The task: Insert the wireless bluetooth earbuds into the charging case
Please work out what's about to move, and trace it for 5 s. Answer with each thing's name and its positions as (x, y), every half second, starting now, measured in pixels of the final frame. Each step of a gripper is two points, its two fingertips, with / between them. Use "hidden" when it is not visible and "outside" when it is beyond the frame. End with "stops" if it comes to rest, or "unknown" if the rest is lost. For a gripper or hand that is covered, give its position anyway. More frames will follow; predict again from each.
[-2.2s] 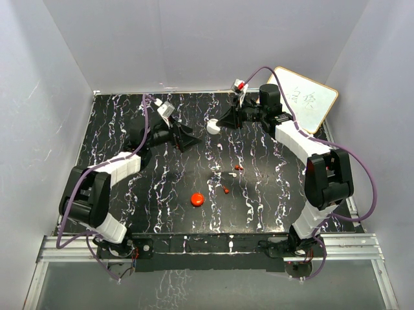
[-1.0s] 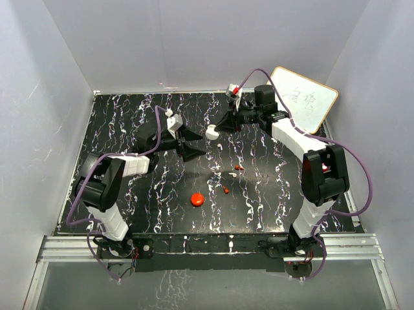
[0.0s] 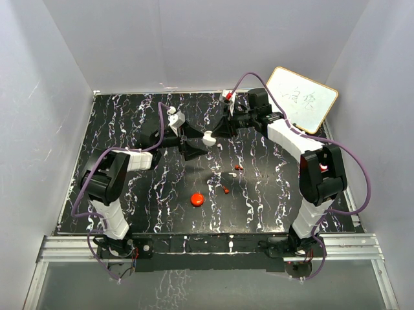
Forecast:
robot's left gripper: (205, 136)/(208, 152) (205, 138)/(208, 152) (210, 129)/(212, 139) (210, 134)/(210, 137) (202, 126)/(210, 137) (204, 137)/(209, 147) (206, 142)/(209, 150) (207, 143)/(209, 149) (209, 140)/(210, 146) stops

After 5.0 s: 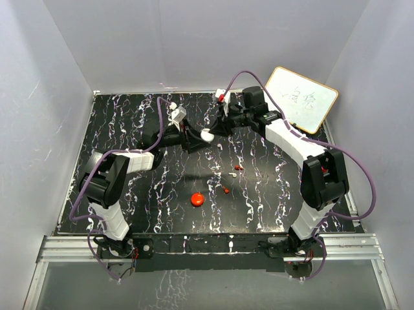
white charging case: (207, 135) (206, 133) (205, 132) (205, 133) (205, 136) (204, 138) (204, 140) (204, 140) (203, 139) (200, 136) (197, 133)
robot's left gripper: (209, 139)/(211, 144) (208, 136)/(210, 141) (208, 135)/(209, 137) (208, 137)/(209, 140) (206, 142)/(207, 146) (207, 144)/(207, 147) (207, 144)/(208, 147) (207, 144)/(208, 148) (206, 144)/(207, 147) (204, 141)/(206, 145) (198, 135)/(201, 138)
robot's right gripper: (208, 132)/(208, 130) (206, 131)/(207, 129) (206, 129)/(207, 126) (207, 130)/(208, 128) (205, 135)/(206, 133) (205, 136)/(206, 133) (205, 134)/(206, 128) (203, 134)/(205, 128) (202, 133)/(205, 127) (204, 121)/(208, 114) (214, 121)/(226, 115)

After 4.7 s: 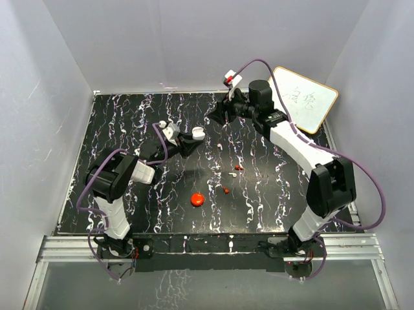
white charging case: (198, 134) (195, 132) (199, 137) (200, 139) stops
robot's left gripper: (201, 137)/(203, 140) (198, 136)/(201, 139) (202, 143)/(204, 147) stops
robot's right gripper: (207, 115)/(214, 107) (219, 127)/(231, 123) (223, 130)/(235, 126) (225, 134)/(236, 131) (226, 142)/(236, 140) (231, 154)/(241, 153) (234, 167)/(242, 167) (232, 173)/(240, 173) (232, 174)/(238, 174) stops

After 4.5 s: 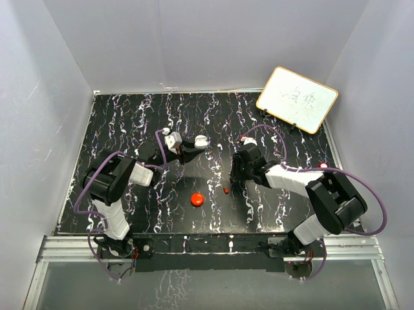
robot's right gripper: (232, 174)/(237, 174) (232, 174)/(236, 174) (235, 173)/(238, 173) (232, 155)/(234, 154) (218, 142)/(220, 141) (213, 143)/(215, 141) (212, 146)/(214, 144) (208, 148)/(211, 145) (208, 148)/(209, 146) (207, 149)/(209, 146) (203, 149)/(204, 148)

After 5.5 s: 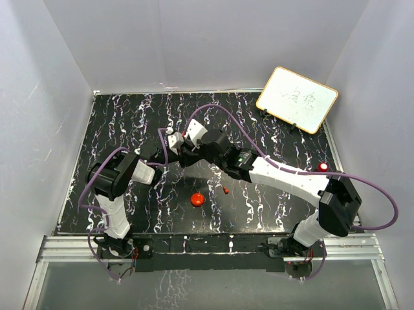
robot's right gripper: (204, 147)/(206, 145) (207, 143)/(214, 138) (206, 143)/(213, 138) (205, 144)/(212, 138) (206, 143)/(213, 138) (206, 143)/(213, 138) (205, 142)/(211, 138) (204, 145)/(211, 143) stops

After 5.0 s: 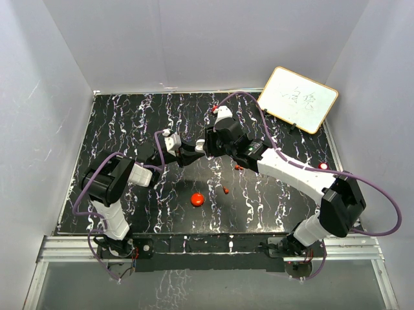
robot's right gripper: (204, 147)/(210, 146) (203, 147)/(208, 146) (203, 146)/(206, 146) (205, 141)/(208, 141) (206, 138)/(208, 137) (204, 141)/(206, 139) (203, 145)/(205, 143) (202, 148)/(203, 146) (202, 149)/(203, 147) stops

